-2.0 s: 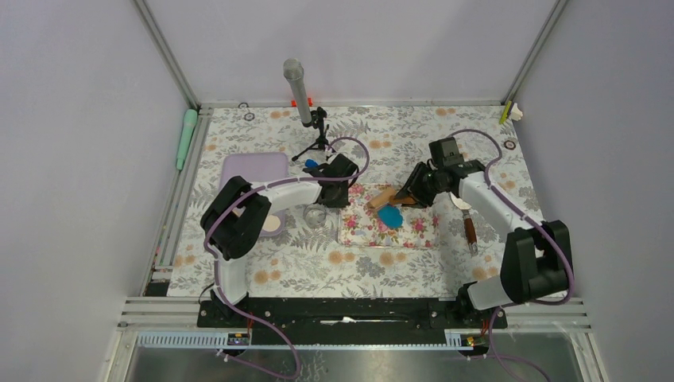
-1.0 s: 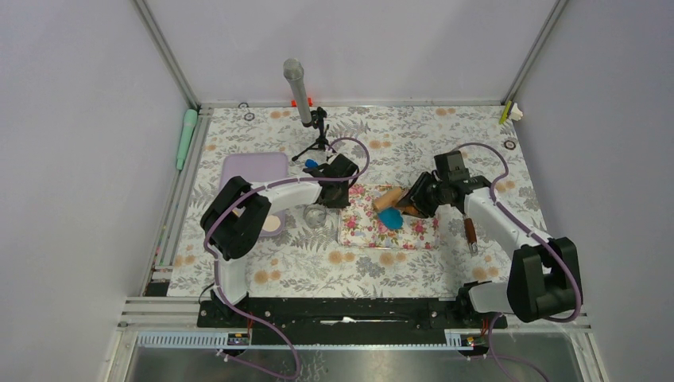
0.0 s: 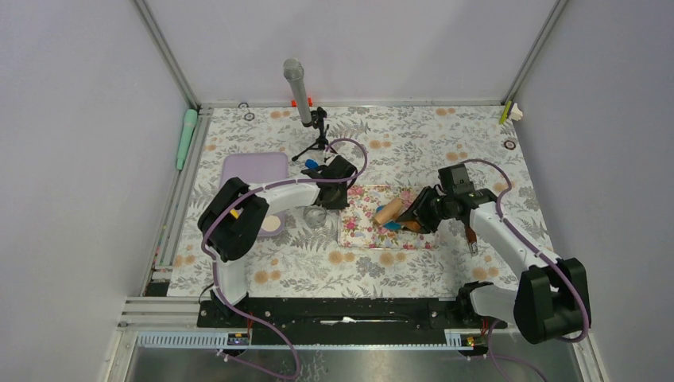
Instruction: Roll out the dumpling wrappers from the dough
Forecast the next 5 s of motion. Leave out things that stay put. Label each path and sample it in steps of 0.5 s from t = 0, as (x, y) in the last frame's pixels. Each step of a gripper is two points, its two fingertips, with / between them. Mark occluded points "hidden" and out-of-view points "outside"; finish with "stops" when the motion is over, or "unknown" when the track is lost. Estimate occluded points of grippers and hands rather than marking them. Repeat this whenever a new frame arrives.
wooden dough roller: (397, 214) (403, 207) (408, 207) (411, 190) (400, 203) (400, 214) (400, 214) (400, 214) (401, 204) (401, 196) (398, 189)
robot's left gripper: (340, 207)/(341, 207) (340, 208)/(341, 208) (340, 208)/(341, 208) (340, 208)/(341, 208) (340, 208)/(341, 208) (340, 209)/(341, 209) (340, 209)/(341, 209) (340, 209)/(341, 209) (335, 213)/(336, 213) (333, 210)/(342, 211) (329, 185)/(351, 186)
robot's right gripper: (398, 222)/(403, 228) (404, 210)/(411, 214) (413, 208)/(421, 210) (413, 188)/(422, 189) (403, 203)/(411, 203) (401, 213)/(410, 212) (402, 213)/(411, 212) (403, 213)/(412, 213) (403, 205)/(412, 204) (410, 203)/(418, 203) (407, 196)/(414, 196)

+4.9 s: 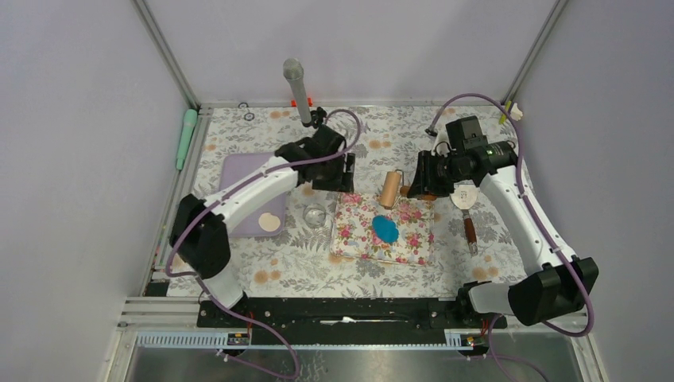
wooden dough roller: (400, 190) (378, 186) (362, 180) (361, 176) (360, 174) (360, 174) (359, 175) (392, 180) (400, 214) (404, 221) (404, 222)
robot's left gripper: (332, 188)/(352, 189) (338, 194)/(354, 192) (352, 188)/(358, 181) (354, 183)/(356, 178) (355, 179)/(357, 174) (354, 179)/(356, 174) (352, 181)/(356, 175) (326, 185)/(345, 178) (319, 210)/(339, 210) (327, 204)/(345, 205) (335, 203)/(348, 204)
robot's right gripper: (409, 195)/(416, 196) (388, 191)/(392, 191) (381, 191)/(383, 191) (380, 189)/(382, 190) (381, 178)/(383, 179) (381, 176)/(383, 178) (382, 176)/(384, 178) (408, 179)/(415, 182) (407, 211)/(415, 214) stops

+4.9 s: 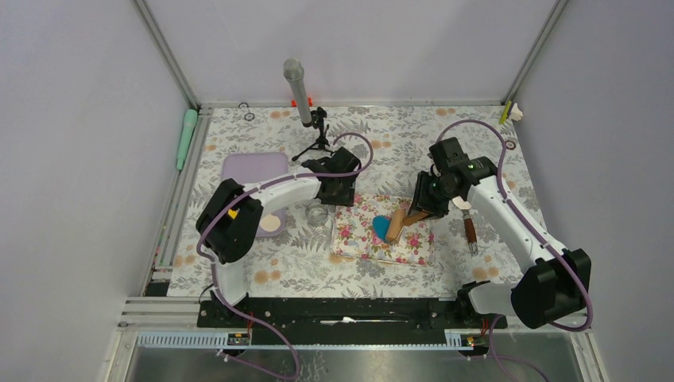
wooden dough roller: (404, 222) (402, 225) (396, 223) (401, 223) (398, 220) (395, 217) (405, 221) (417, 228) (427, 235) (414, 227) (406, 227)
robot's right gripper: (409, 215)/(417, 217) (408, 221)/(417, 223) (403, 219)/(410, 222) (405, 219)/(412, 223) (412, 221)/(420, 225) (403, 213)/(410, 218) (420, 219)/(427, 224) (424, 220)/(432, 225) (436, 229)/(444, 233) (414, 210)/(422, 213) (413, 222)/(421, 225)

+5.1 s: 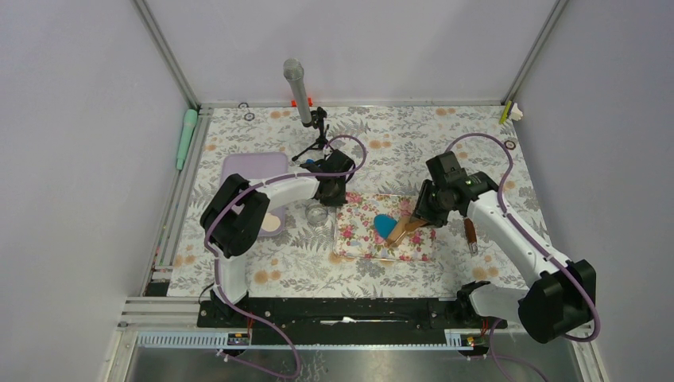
wooden dough roller: (405, 228) (401, 223) (398, 220) (390, 215) (405, 224) (404, 224) (398, 219) (394, 217) (397, 217) (402, 222) (402, 226)
robot's right gripper: (411, 221)/(419, 224) (398, 212)/(406, 216) (407, 220)/(415, 223) (395, 212)/(402, 215) (410, 221)/(418, 226) (400, 214)/(407, 218) (404, 216)/(412, 220) (408, 218)/(415, 223) (402, 212)/(409, 216) (412, 223)/(419, 228) (409, 225)/(415, 230)

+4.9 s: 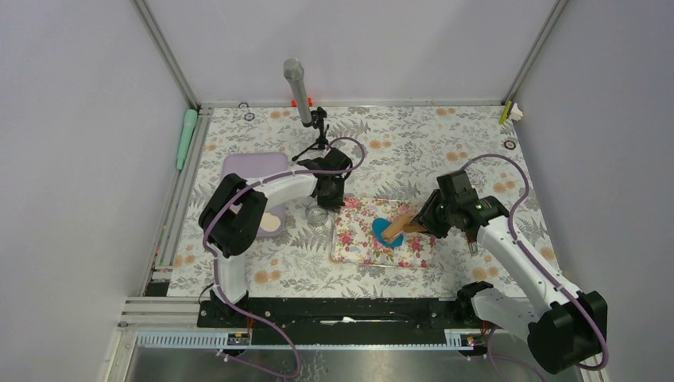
wooden dough roller: (403, 227) (389, 218) (401, 231) (385, 222) (402, 239) (414, 224) (419, 223) (425, 211) stops
floral tray: (383, 232) (380, 234) (380, 237) (379, 237) (380, 238) (387, 228) (393, 225) (394, 225) (394, 225) (395, 230) (398, 236)
robot's left gripper: (337, 209)/(338, 210) (335, 209)/(336, 209) (337, 211)/(338, 211) (335, 211)/(336, 211) (337, 211)/(338, 211) (352, 193)/(352, 193) (355, 175)/(373, 181) (343, 200)/(366, 199) (338, 235)/(359, 227) (345, 237)/(355, 233) (352, 217)/(353, 217)
robot's right gripper: (412, 226)/(419, 231) (397, 217)/(403, 222) (407, 232)/(414, 237) (390, 222)/(396, 226) (406, 240)/(414, 245) (418, 222)/(427, 225) (422, 221)/(431, 222) (428, 210)/(438, 212) stops

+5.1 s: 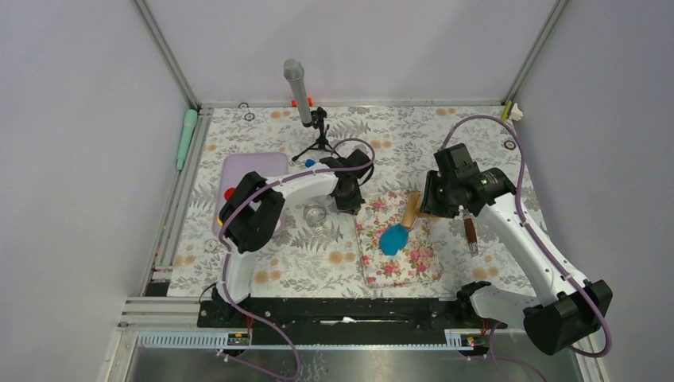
wooden dough roller: (419, 211) (409, 223) (405, 231) (399, 226) (386, 220) (401, 221) (412, 231) (400, 228) (395, 224) (394, 225) (400, 230)
robot's left gripper: (354, 212)/(355, 211) (352, 197)/(365, 198) (348, 216)/(358, 216) (347, 218)/(358, 218) (344, 218)/(358, 218) (345, 212)/(366, 210) (361, 221)/(366, 221) (364, 220)/(364, 220) stops
robot's right gripper: (421, 211)/(430, 213) (410, 221)/(419, 222) (408, 227)/(416, 230) (403, 224)/(411, 228) (392, 217)/(399, 221) (407, 213)/(415, 217) (417, 229)/(424, 234) (406, 226)/(412, 232) (412, 232)/(418, 238) (399, 222)/(405, 228) (406, 232)/(413, 237)

